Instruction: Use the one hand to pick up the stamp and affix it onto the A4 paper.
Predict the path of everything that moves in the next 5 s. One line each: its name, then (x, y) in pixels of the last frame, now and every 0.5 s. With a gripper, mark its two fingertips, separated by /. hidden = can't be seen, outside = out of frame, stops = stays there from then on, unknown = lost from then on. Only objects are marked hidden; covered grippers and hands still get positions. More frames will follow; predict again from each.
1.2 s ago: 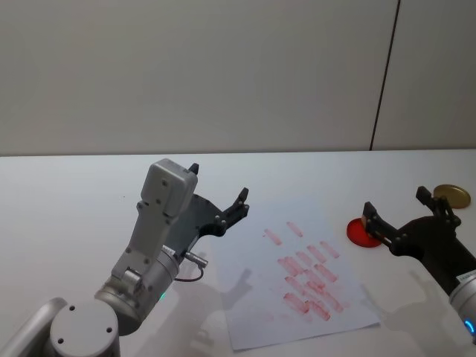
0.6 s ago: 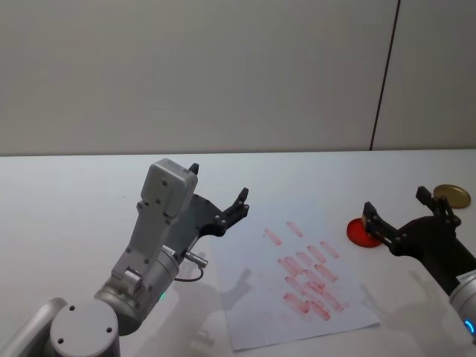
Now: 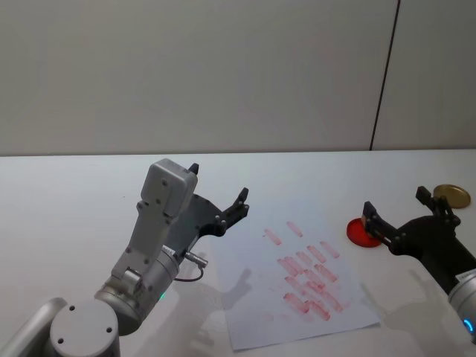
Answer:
wooden stamp: (373, 222) (373, 222) (373, 222) (373, 222) (373, 222) (370, 223) (370, 226) (371, 229) (367, 218) (358, 186) (336, 180)
robot's right gripper: (364, 207)/(414, 191) (367, 199)/(416, 187) (364, 196)/(411, 188) (356, 205)/(400, 200) (350, 212)/(384, 208) (355, 214)/(369, 211) (360, 219)/(369, 217) (361, 225)/(371, 224) (357, 217)/(367, 215) (348, 173)/(358, 171) (323, 164)/(333, 161)

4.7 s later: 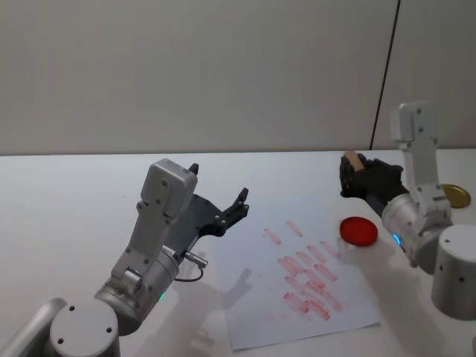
wooden stamp: (354, 170) (324, 186) (291, 222) (284, 231) (284, 236) (287, 237) (291, 227) (304, 196) (338, 185) (361, 189) (366, 213)
robot's right gripper: (341, 160)/(352, 158) (309, 180)/(319, 176) (281, 216)/(290, 212) (272, 229)/(281, 225) (273, 234)/(281, 230) (275, 239)/(284, 235) (278, 230)/(286, 227) (286, 184)/(296, 180) (322, 160)/(332, 157) (351, 181)/(361, 179) (355, 205)/(365, 203)

